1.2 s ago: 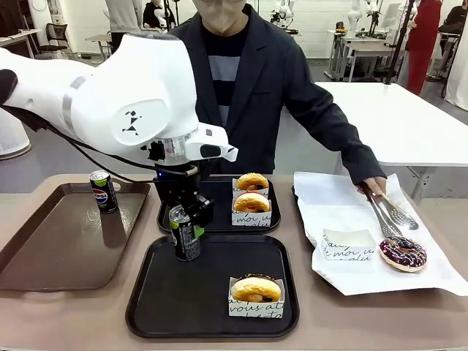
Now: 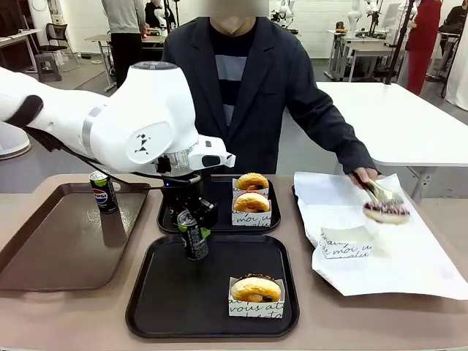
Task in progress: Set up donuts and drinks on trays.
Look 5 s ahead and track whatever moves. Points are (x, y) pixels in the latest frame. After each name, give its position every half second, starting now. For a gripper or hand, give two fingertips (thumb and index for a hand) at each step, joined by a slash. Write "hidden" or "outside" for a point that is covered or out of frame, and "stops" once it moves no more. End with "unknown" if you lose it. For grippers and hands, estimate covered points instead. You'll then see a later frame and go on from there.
black and green soda can: (192, 235) (196, 240) stops
chocolate donut with sprinkles: (386, 212) (363, 169) (340, 135) (317, 115) (272, 117) (214, 134) (221, 145) (237, 191) (254, 246) stops
printed paper donut holder: (347, 243) (347, 243) (327, 222) (278, 172) (242, 150) (213, 148) (222, 158) (238, 200) (254, 251) stops
metal tongs: (379, 194) (354, 160) (333, 135) (317, 123) (288, 123) (252, 129) (273, 121) (293, 123) (307, 130) (297, 132) (284, 132)
hand on the left: outside outside (317, 222)/(309, 232) (267, 165)/(263, 178) (229, 140)/(228, 155) (198, 135)/(200, 152) (205, 145)/(207, 158) (221, 185)/(221, 200) (233, 223)/(232, 242) (219, 181)/(220, 193) outside
hand on the right: (368, 183)/(377, 182) (348, 154)/(356, 157) (329, 135)/(338, 138) (313, 130)/(322, 129) (293, 127)/(297, 130) (269, 124)/(265, 137) (282, 126)/(278, 139) (293, 131)/(293, 140) (299, 137)/(304, 143) (288, 137)/(293, 144) (274, 137)/(280, 145)
robot's left gripper: (206, 235)/(189, 225) (212, 243)/(190, 229) (205, 237)/(179, 219) (156, 248)/(128, 224) (111, 233)/(76, 218) (106, 242)/(70, 229) (106, 240)/(70, 226) (51, 205)/(18, 212) (12, 184)/(8, 212) outside outside

